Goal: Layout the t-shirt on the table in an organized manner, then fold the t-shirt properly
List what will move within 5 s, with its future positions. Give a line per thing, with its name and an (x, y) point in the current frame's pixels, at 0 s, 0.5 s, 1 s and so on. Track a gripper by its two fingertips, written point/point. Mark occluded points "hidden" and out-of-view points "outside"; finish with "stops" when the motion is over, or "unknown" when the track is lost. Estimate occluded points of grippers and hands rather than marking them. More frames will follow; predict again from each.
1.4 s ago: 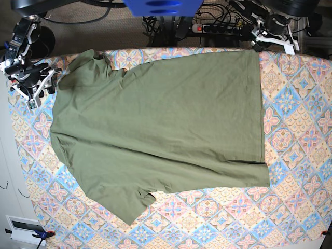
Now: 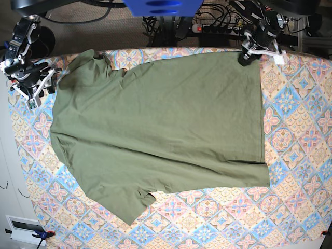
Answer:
green t-shirt: (158, 127) (158, 127) (158, 127) (158, 126) (159, 126) (160, 126) (161, 125) (161, 125) (161, 125) (162, 125) (160, 120)
robot's left gripper: (238, 57)/(235, 59) (237, 55)/(236, 56) (237, 55)/(237, 56) (237, 55)/(237, 56) (237, 55)/(237, 56) (245, 58)/(244, 58) (250, 60)/(250, 61) (250, 60)/(250, 60) (250, 60)/(250, 60) (251, 60)/(250, 60) (256, 58)/(256, 59)
robot's right gripper: (53, 86)/(44, 89) (47, 75)/(36, 78) (60, 68)/(47, 69) (74, 74)/(61, 76) (84, 76)/(77, 77) (55, 64)/(54, 64) (61, 60)/(52, 60) (75, 64)/(66, 64) (71, 67)/(69, 67) (79, 73)/(78, 73) (61, 63)/(59, 63)

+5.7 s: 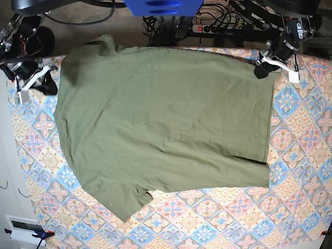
green t-shirt: (159, 121) (159, 122) (159, 122) (159, 121) (158, 121) (155, 126) (154, 136) (156, 138) stops
robot's left gripper: (255, 73)/(255, 73) (255, 74)/(255, 74) (254, 73)/(253, 73) (254, 73)/(253, 73) (256, 78)/(256, 79) (256, 95)/(256, 95) (260, 111)/(259, 111) (259, 112)/(259, 113) (260, 108)/(260, 109) stops
robot's right gripper: (57, 84)/(56, 84) (65, 60)/(56, 59) (74, 60)/(65, 60) (74, 57)/(73, 57) (70, 61)/(69, 60) (69, 65)/(68, 65) (72, 100)/(71, 100) (74, 111)/(73, 111) (74, 106)/(64, 104) (81, 79)/(68, 80) (102, 78)/(91, 81)

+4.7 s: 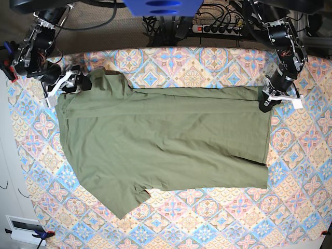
robot's left gripper: (260, 108)/(259, 109) (259, 108)/(259, 108) (259, 108)/(259, 108) (259, 108)/(259, 108) (259, 108)/(259, 109) (261, 106)/(254, 114) (272, 145)/(264, 154) (273, 177)/(262, 186) (260, 155)/(250, 163) (288, 98)/(280, 105) (277, 64)/(272, 74)
robot's right gripper: (92, 81)/(79, 83) (98, 77)/(96, 78) (99, 110)/(98, 110) (95, 115)/(94, 115) (77, 107)/(68, 108) (91, 111)/(82, 115) (98, 119)/(88, 124) (87, 131)/(76, 135) (82, 121)/(72, 125) (86, 112)/(76, 115) (88, 96)/(78, 100)

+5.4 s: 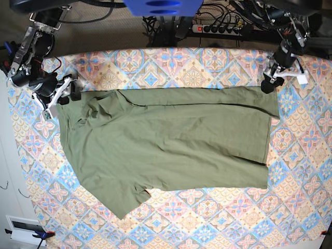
green t-shirt: (158, 141) (158, 141) (158, 141) (158, 141) (158, 140) (158, 134) (159, 121) (159, 114) stops
robot's left gripper: (266, 79)/(260, 89) (257, 93)/(254, 98) (255, 94)/(254, 94) (253, 93)/(253, 93) (253, 93)/(253, 93) (254, 84)/(254, 85) (259, 69)/(259, 70) (261, 67)/(261, 67) (266, 63)/(259, 69) (290, 84)/(281, 90) (288, 130)/(276, 135)
robot's right gripper: (81, 93)/(70, 96) (83, 88)/(73, 91) (78, 75)/(69, 75) (79, 90)/(69, 88) (78, 98)/(72, 96) (74, 86)/(73, 85) (70, 69)/(69, 69) (67, 64)/(66, 63) (59, 58)/(53, 56) (51, 64)/(44, 62) (50, 111)/(42, 111)

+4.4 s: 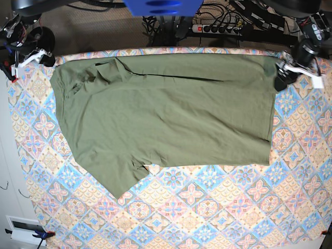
green t-shirt: (159, 114) (159, 114) (159, 114) (159, 114) (159, 113) (158, 113) (158, 113) (157, 112) (157, 109) (157, 109) (159, 106)
robot's left gripper: (283, 78)/(274, 84) (289, 127)/(277, 131) (278, 153)/(267, 159) (273, 149)/(262, 156) (252, 152)/(242, 159) (240, 151)/(240, 151) (247, 148)/(247, 148) (248, 143)/(247, 143) (255, 140)/(255, 140) stops
robot's right gripper: (55, 60)/(49, 58) (48, 104)/(40, 103) (59, 114)/(50, 114) (59, 120)/(51, 121) (59, 120)/(51, 121) (70, 133)/(61, 135) (81, 151)/(73, 152) (80, 148)/(72, 149) (87, 147)/(72, 149) (80, 146)/(79, 147) (70, 143)/(69, 143)

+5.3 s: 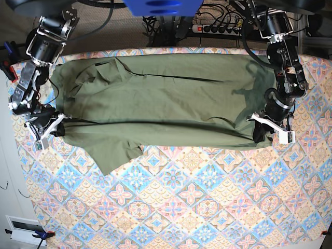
green t-shirt: (161, 102) (160, 95) (159, 92) (158, 89) stops
robot's left gripper: (254, 137)/(254, 137) (257, 120)/(257, 120) (261, 97)/(261, 97) (259, 85)/(254, 84) (281, 86)/(264, 89) (283, 92)/(268, 97) stops
robot's right gripper: (64, 130)/(63, 130) (59, 119)/(58, 119) (54, 104)/(53, 105) (56, 101)/(52, 102) (60, 128)/(53, 131) (88, 140)/(81, 143) (103, 135)/(95, 140) (109, 133)/(100, 138) (116, 133)/(113, 135) (101, 131)/(100, 131) (98, 120)/(93, 123)

